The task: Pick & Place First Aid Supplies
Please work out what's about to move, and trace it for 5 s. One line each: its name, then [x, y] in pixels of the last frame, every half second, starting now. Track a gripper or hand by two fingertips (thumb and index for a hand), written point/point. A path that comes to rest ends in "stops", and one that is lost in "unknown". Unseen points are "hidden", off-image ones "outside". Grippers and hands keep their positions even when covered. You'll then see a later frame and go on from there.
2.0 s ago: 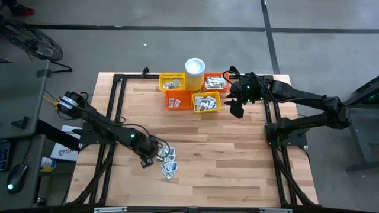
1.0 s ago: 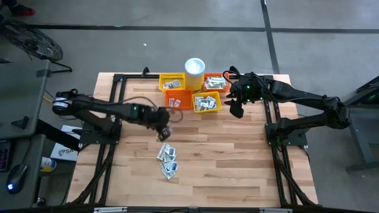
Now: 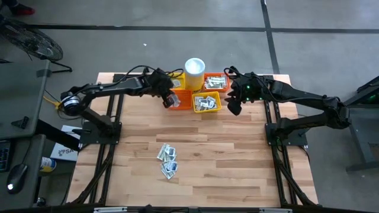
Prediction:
robot's left gripper: [173, 93]/[173, 93] [174, 94]/[174, 94] [174, 93]/[175, 94] [173, 91]/[174, 96] [163, 111]/[164, 115] [162, 135]/[165, 138] [163, 149]/[168, 150] [163, 151]/[167, 150] [164, 152]/[168, 152] [165, 152]/[169, 151] [167, 151]/[171, 150]

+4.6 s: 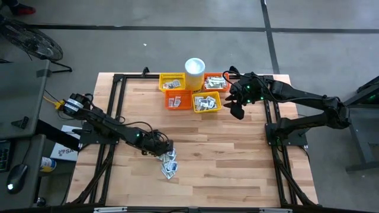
blue-and-white wipe packet: [171, 151] [173, 152] [176, 147] [182, 134] [187, 122] [194, 110] [202, 98] [203, 99] hidden hidden [202, 101]
robot's left gripper: [165, 151]/[169, 151] [168, 151]/[172, 150] [169, 149]/[169, 149] [173, 146]/[173, 146] [182, 125]/[182, 125] [186, 102]/[186, 102] [197, 96]/[197, 96] [198, 97]/[198, 97] [197, 99]/[199, 99] [191, 109]/[194, 110] [176, 134]/[179, 136]

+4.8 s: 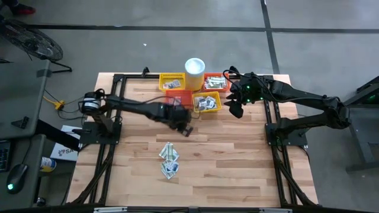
white wrapped bandage strip: [170, 151] [170, 151] [170, 151] [170, 151] [170, 151] [171, 152] [171, 153] hidden hidden [208, 101] [209, 100]
robot's left gripper: [180, 125]/[184, 127] [171, 144]/[174, 146] [168, 147]/[170, 150] [167, 143]/[168, 147] [167, 143]/[168, 148] [167, 145]/[167, 148] [167, 147]/[167, 147] [171, 144]/[171, 144] [185, 127]/[185, 127] [195, 110]/[195, 110] [199, 103]/[199, 103]
robot's right gripper: [224, 104]/[226, 99] [224, 105]/[226, 100] [224, 105]/[226, 100] [224, 105]/[226, 100] [224, 105]/[226, 100] [224, 105]/[226, 100] [224, 105]/[226, 100] [224, 105]/[226, 100] [223, 109]/[224, 104] [218, 109]/[219, 104] [213, 109]/[214, 102]

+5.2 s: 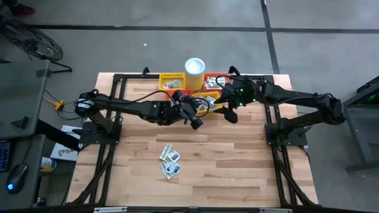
white wrapped bandage strip: [209, 100] [210, 99] [210, 99] [222, 92] [221, 82] [218, 80] stops
robot's left gripper: [199, 103]/[199, 103] [199, 102]/[199, 102] [199, 102]/[199, 102] [186, 93]/[189, 95] [174, 80]/[177, 82] [166, 68]/[169, 70] [167, 71]/[169, 73] [169, 78]/[170, 81] [167, 81]/[168, 84] [168, 79]/[168, 85] [167, 82]/[167, 87]
robot's right gripper: [213, 111]/[214, 104] [212, 108]/[213, 104] [213, 106]/[213, 106] [226, 96]/[226, 96] [228, 86]/[228, 86] [225, 78]/[225, 78] [224, 78]/[224, 74] [224, 74]/[225, 70] stops

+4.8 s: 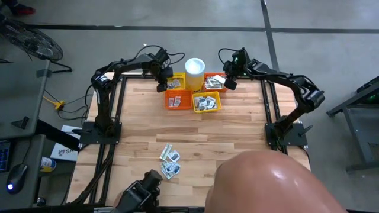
hand on the left: [137, 204]/[126, 191] [139, 204]/[128, 190] [141, 204]/[130, 190] [141, 203]/[130, 189] [141, 203]/[130, 189] [141, 203]/[130, 189] [142, 201]/[133, 186] [143, 201]/[134, 186] [143, 201]/[133, 187] [142, 202]/[132, 189] [142, 199]/[135, 184]
robot's left gripper: [167, 82]/[167, 87] [168, 84]/[169, 87] [168, 84]/[168, 88] [168, 83]/[168, 84] [168, 84]/[168, 84] [168, 81]/[168, 84] [168, 79]/[168, 83] [169, 80]/[169, 84] [169, 81]/[169, 83] [169, 82]/[169, 82] [169, 77]/[169, 77]

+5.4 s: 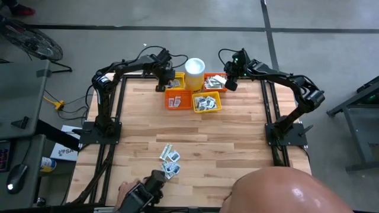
small red-and-white sachet: [171, 84] [171, 84] [171, 83] [172, 83] hidden hidden [176, 103] [176, 103] hidden hidden hidden
hand on the left: [143, 196]/[138, 180] [143, 197]/[137, 182] [142, 198]/[136, 184] [142, 199]/[133, 185] outside outside outside [155, 208]/[138, 203] outside outside outside
robot's left gripper: [169, 82]/[168, 84] [169, 79]/[169, 84] [169, 82]/[169, 84] [169, 79]/[169, 79] [171, 82]/[171, 82] [175, 93]/[175, 93] [179, 98]/[179, 98] [177, 101]/[177, 102] [174, 94]/[174, 98] [160, 99]/[161, 102] [163, 118]/[163, 121]
robot's right gripper: [226, 75]/[228, 72] [226, 76]/[228, 72] [227, 77]/[228, 73] [227, 77]/[228, 73] [227, 77]/[228, 73] [227, 77]/[228, 73] [227, 77]/[228, 73] [227, 77]/[229, 74] [228, 79]/[230, 75] [230, 84]/[232, 81] [230, 100]/[232, 97]

